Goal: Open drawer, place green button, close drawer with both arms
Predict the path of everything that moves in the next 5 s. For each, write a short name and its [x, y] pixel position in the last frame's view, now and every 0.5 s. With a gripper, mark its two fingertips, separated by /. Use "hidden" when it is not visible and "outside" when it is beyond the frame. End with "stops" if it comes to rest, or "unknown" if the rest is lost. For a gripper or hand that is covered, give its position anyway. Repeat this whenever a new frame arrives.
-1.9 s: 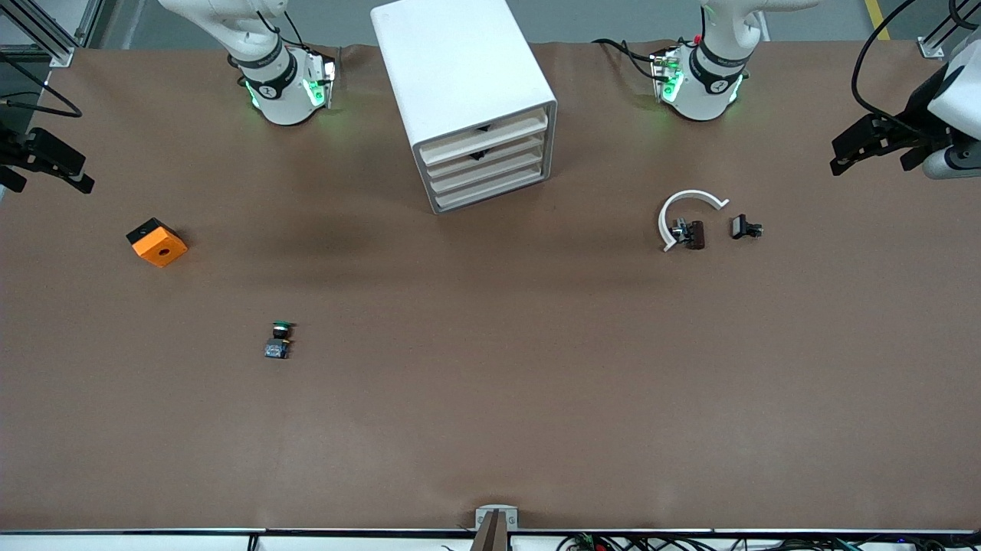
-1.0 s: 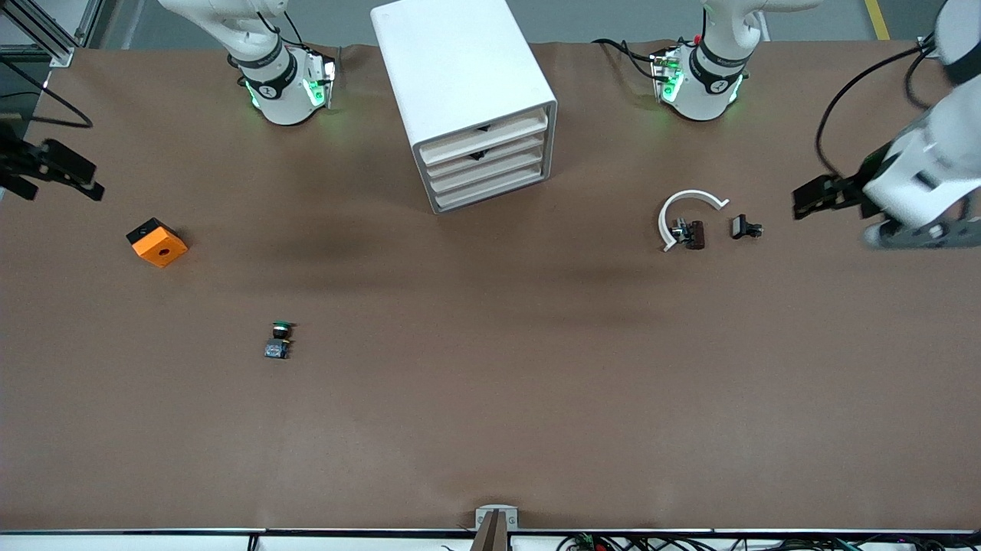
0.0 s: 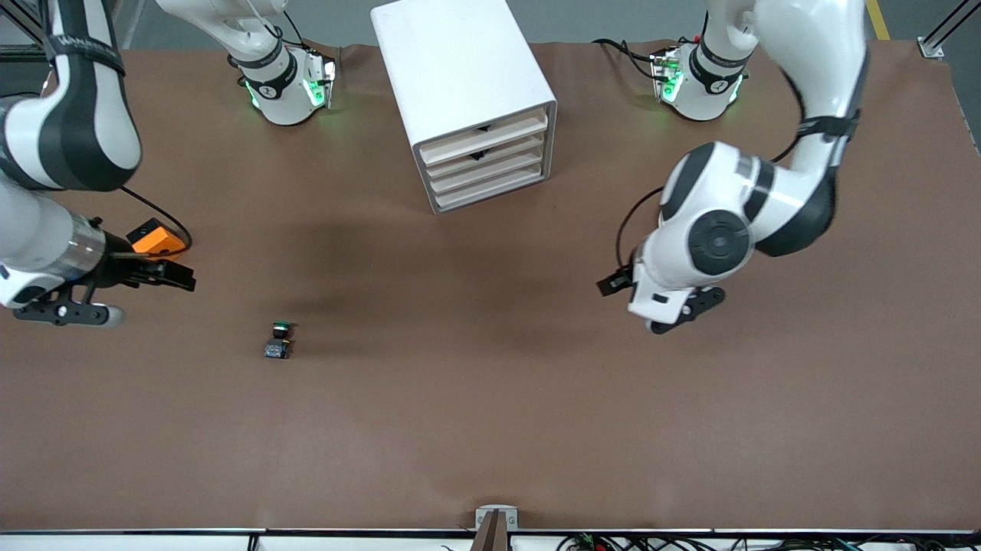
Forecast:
green button: [279, 340] [279, 340] [279, 340] [279, 340] [280, 338] [284, 336] [308, 329] [316, 326] [357, 313] [407, 292] [453, 266]
white drawer: [477, 142] [477, 142] [477, 142] [477, 142] [477, 142] [477, 142] [477, 142] [478, 145] [488, 167] [497, 187] [502, 199]
robot's left gripper: [607, 283]/[648, 261] [559, 281]/[582, 244] [527, 258]/[528, 217] [495, 225]/[488, 188] [490, 201]/[483, 172] [484, 186]/[480, 170] [479, 177]/[476, 166] [481, 169]/[480, 166] [494, 199]/[494, 196] [505, 222]/[505, 219] [513, 245]/[511, 234]
robot's right gripper: [141, 282]/[192, 286] [189, 314]/[235, 320] [235, 349]/[275, 355] [253, 350]/[291, 356] [267, 351]/[283, 353] [270, 347]/[288, 351] [297, 338]/[314, 343] [298, 337]/[314, 343] [331, 327]/[347, 334] [394, 295]/[410, 305] [434, 271]/[449, 283]

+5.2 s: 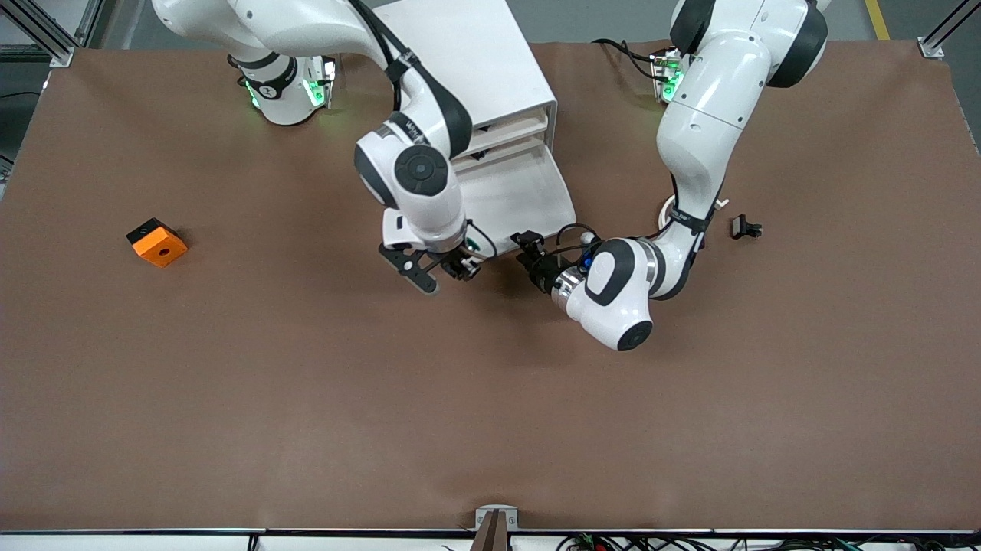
green button: [464, 259] [491, 238] [506, 227] stops
robot's left gripper: [518, 254]/[513, 237] [531, 285]/[522, 250] [555, 309]/[554, 262] [619, 311]/[634, 260] [699, 282]/[736, 239] [789, 237]/[840, 208] [812, 217]/[869, 192] [810, 211]/[866, 196] [715, 224]/[769, 218] [597, 263]/[640, 255] [537, 270]/[573, 261]
robot's right gripper: [446, 263]/[460, 275] [472, 241]/[486, 253] [488, 227]/[501, 239] [500, 231]/[513, 243] [493, 224]/[522, 248] [479, 243]/[513, 265] [403, 283]/[445, 300] [294, 306]/[343, 314] [190, 296]/[243, 301] [117, 288]/[173, 290] [86, 270]/[147, 273]

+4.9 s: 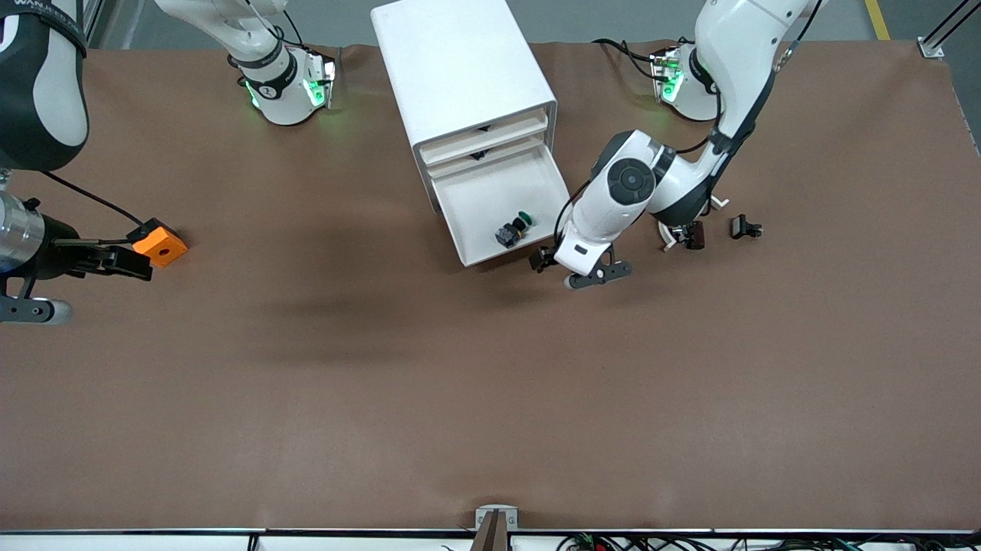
green button: [513, 230] [512, 227] [501, 206] [490, 185] [483, 172] [480, 168] [480, 167] [480, 167] hidden hidden [480, 167]
white drawer: [503, 202] [502, 200] [491, 179] [483, 160] [479, 148] stops
robot's left gripper: [539, 269]/[576, 260] [518, 259]/[554, 249] [505, 233]/[541, 225] [491, 215]/[526, 206] [481, 203]/[516, 193] [480, 201]/[515, 191] [476, 201]/[511, 191] [466, 204]/[500, 193] [462, 194]/[496, 182] [457, 198]/[493, 186] [499, 274]/[535, 255]
robot's right gripper: [86, 272]/[147, 274] [54, 261]/[116, 264] [4, 223]/[71, 228] [15, 225]/[80, 229] [20, 221]/[83, 224] [31, 204]/[93, 209] [18, 189]/[80, 195] stops

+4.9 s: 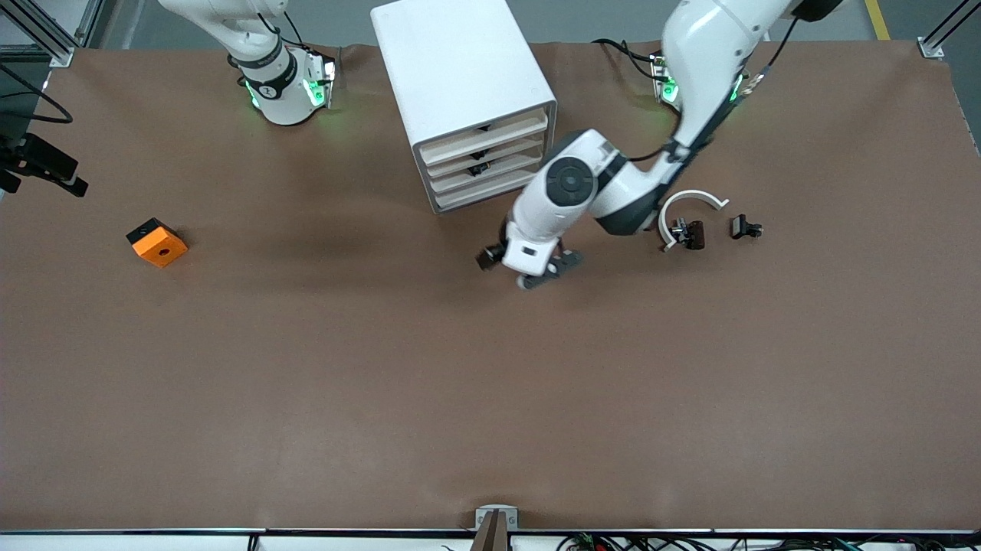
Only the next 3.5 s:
robot's left gripper: [485, 262]/[520, 245] [606, 312]/[647, 289] [723, 291]/[777, 270] [810, 241]/[874, 227] [852, 193]/[916, 185] [842, 187]/[906, 181] [848, 181]/[914, 174] [855, 181]/[924, 174]

